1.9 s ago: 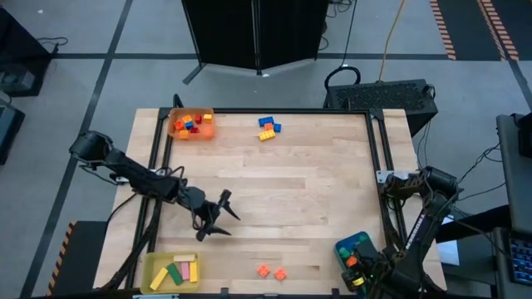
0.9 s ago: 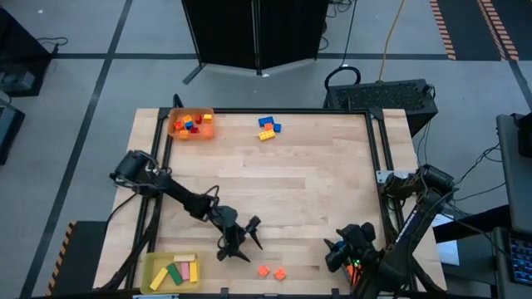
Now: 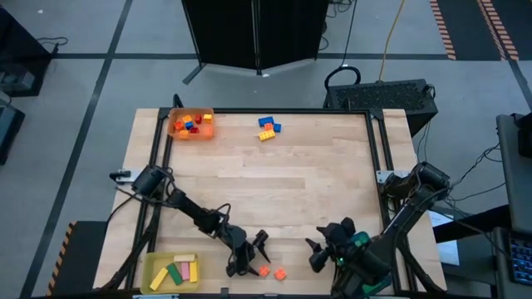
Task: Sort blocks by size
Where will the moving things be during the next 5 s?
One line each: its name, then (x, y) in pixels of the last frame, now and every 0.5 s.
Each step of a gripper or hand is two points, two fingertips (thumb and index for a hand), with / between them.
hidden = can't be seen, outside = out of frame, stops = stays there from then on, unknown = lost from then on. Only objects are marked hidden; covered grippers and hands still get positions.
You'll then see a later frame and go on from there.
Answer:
small orange brick: (263, 271) (263, 271) (263, 271) (258, 252) (243, 204) (228, 157) (210, 123) (197, 116) (196, 119) hidden (207, 123)
robot's left gripper: (270, 264)/(259, 276) (268, 263)/(257, 275) (267, 267)/(258, 276) (269, 264)/(264, 270) (265, 236)/(262, 242) (238, 155)/(240, 162) (207, 119)/(212, 123) (193, 114)/(200, 117) (199, 116)/(208, 123) (229, 150)/(229, 161) (245, 187)/(239, 200)
robot's right gripper: (307, 237)/(317, 227) (302, 243)/(311, 232) (299, 239)/(308, 229) (298, 237)/(307, 226) (295, 229)/(304, 219) (289, 216)/(299, 206) stops

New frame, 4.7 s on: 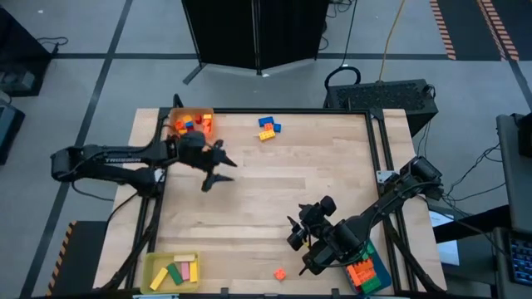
small orange brick: (280, 274) (280, 274) (280, 274) (280, 274) (280, 274) (280, 274) (281, 272) (281, 253) (273, 218) (242, 162) (217, 130)
robot's left gripper: (237, 166)/(234, 179) (250, 198)/(244, 212) (266, 226)/(257, 239) (277, 259)/(265, 270) (284, 267)/(272, 277) (285, 272)/(273, 281) (283, 272)/(278, 277) (286, 255)/(281, 260) (276, 216)/(273, 223) (243, 159)/(244, 166) (216, 129)/(220, 135)
robot's right gripper: (289, 215)/(299, 205) (289, 216)/(300, 205) (293, 218)/(304, 208) (296, 220)/(306, 210) (296, 221)/(306, 211) (296, 221)/(306, 211) (296, 221)/(306, 211) (297, 224)/(307, 214) (297, 223)/(308, 213) (296, 202)/(307, 194) (284, 167)/(294, 158)

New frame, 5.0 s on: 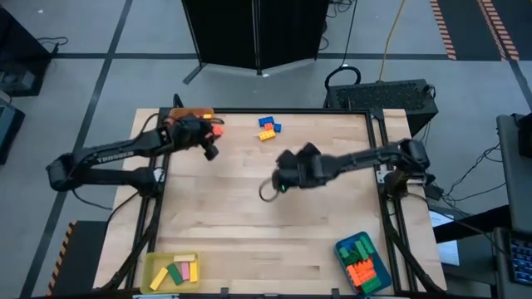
small orange brick: (217, 130) (210, 127) (204, 123) (197, 120) (197, 122) (198, 125) (198, 126) (198, 126) (198, 126) hidden (199, 129)
small blue brick: (277, 128) (277, 128) (277, 128) (277, 128) hidden hidden hidden hidden hidden hidden (261, 156)
hand on the right: outside outside outside (304, 288)/(298, 270) (304, 288)/(299, 269) (303, 287)/(300, 269) (305, 290)/(305, 273) (303, 294)/(303, 278) (305, 296)/(305, 282) outside outside
robot's left gripper: (216, 129)/(220, 135) (199, 119)/(204, 123) (191, 123)/(196, 126) (194, 124)/(206, 131) (200, 122)/(211, 131) (202, 119)/(212, 129) (201, 119)/(212, 129) (201, 119)/(212, 129) (201, 119)/(212, 129) (207, 120)/(216, 133) (229, 135)/(233, 154)
robot's right gripper: (284, 167)/(294, 158) (275, 142)/(281, 131) (280, 119)/(284, 110) (268, 119)/(270, 109) (274, 129)/(273, 120) (278, 129)/(278, 120) (282, 132)/(283, 123) (281, 133)/(282, 125) (284, 139)/(285, 132) (282, 134)/(283, 129) (265, 152)/(264, 147)

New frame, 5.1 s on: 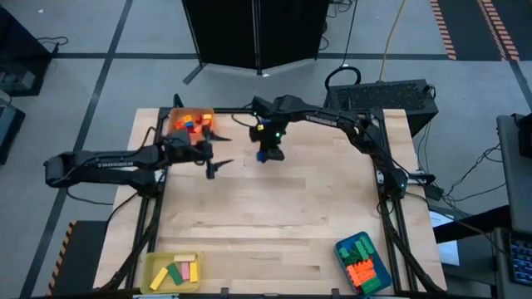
small blue brick: (261, 156) (248, 164) (245, 164) (241, 164) (231, 155) (208, 131) (194, 118) hidden hidden hidden hidden
hand on the right: outside outside outside outside outside outside outside outside (306, 281)/(298, 260) (302, 285)/(295, 265) (298, 290)/(292, 274)
robot's left gripper: (232, 140)/(234, 159) (244, 155)/(242, 174) (250, 161)/(248, 175) (252, 167)/(251, 174) (236, 151)/(237, 158) (211, 129)/(215, 134) (194, 117)/(198, 120) (191, 117)/(195, 119) (193, 115)/(200, 117) (197, 112)/(205, 116) (198, 109)/(206, 113)
robot's right gripper: (262, 159)/(261, 154) (248, 169)/(246, 164) (247, 174)/(245, 169) (248, 174)/(246, 169) (250, 173)/(246, 165) (253, 171)/(250, 163) (249, 143)/(248, 135) (259, 109)/(261, 100) (265, 109)/(267, 100) (270, 124)/(271, 116) (271, 138)/(270, 131)

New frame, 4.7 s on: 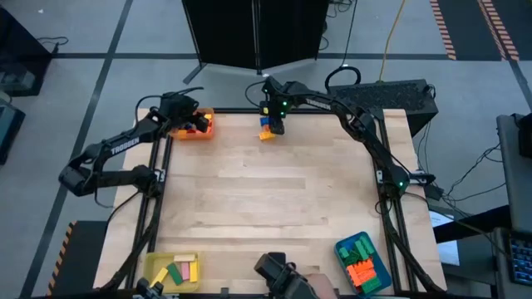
long blue brick: (268, 120) (269, 129) (269, 136) (268, 135) (262, 131) (261, 131) hidden (263, 130) (263, 130) (263, 128) (263, 124)
small orange brick: (268, 128) (270, 137) (271, 144) stops
long yellow brick: (267, 135) (270, 144) (272, 151) stops
hand on the right: (299, 287)/(293, 269) (296, 292)/(291, 276) (294, 296)/(291, 282) (295, 295)/(293, 279) (294, 294)/(291, 277) (293, 297)/(288, 281) outside outside outside outside outside
robot's left gripper: (197, 108)/(205, 113) (198, 109)/(206, 114) (204, 112)/(212, 117) (207, 112)/(215, 118) (208, 113)/(215, 119) (208, 111)/(216, 117) stops
robot's right gripper: (269, 128)/(269, 120) (273, 143)/(272, 136) (274, 138)/(273, 131) (278, 140)/(276, 132) (273, 136)/(272, 128) (257, 126)/(260, 119) (264, 133)/(268, 127) (281, 137)/(284, 132) (263, 132)/(264, 130) (267, 130)/(267, 130) (271, 137)/(271, 137)

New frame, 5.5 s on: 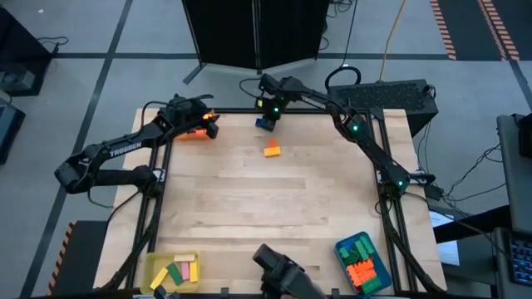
long blue brick: (263, 124) (263, 124) (273, 125) (272, 130) (272, 130) (272, 130) (272, 130) (273, 133) (262, 146) (252, 156) (248, 161)
hand on the right: outside outside (308, 291)/(303, 271) (308, 297)/(303, 278) (293, 288)/(290, 269) (295, 287)/(293, 268) (293, 288)/(293, 273) (300, 297)/(297, 286) outside outside outside
robot's left gripper: (212, 109)/(219, 115) (212, 109)/(219, 115) (212, 110)/(219, 116) (212, 111)/(219, 117) (211, 113)/(218, 119) (211, 113)/(218, 119) (211, 112)/(218, 119) (221, 120)/(226, 129) (240, 137)/(240, 149) (243, 150)/(241, 161) (246, 151)/(244, 161)
robot's right gripper: (263, 128)/(263, 128) (264, 122)/(264, 122) (277, 126)/(277, 126) (282, 124)/(282, 124) (275, 130)/(274, 122) (279, 137)/(277, 125) (276, 134)/(275, 126) (280, 136)/(280, 131) (263, 148)/(262, 144) (259, 158)/(258, 154) (253, 163)/(252, 159)

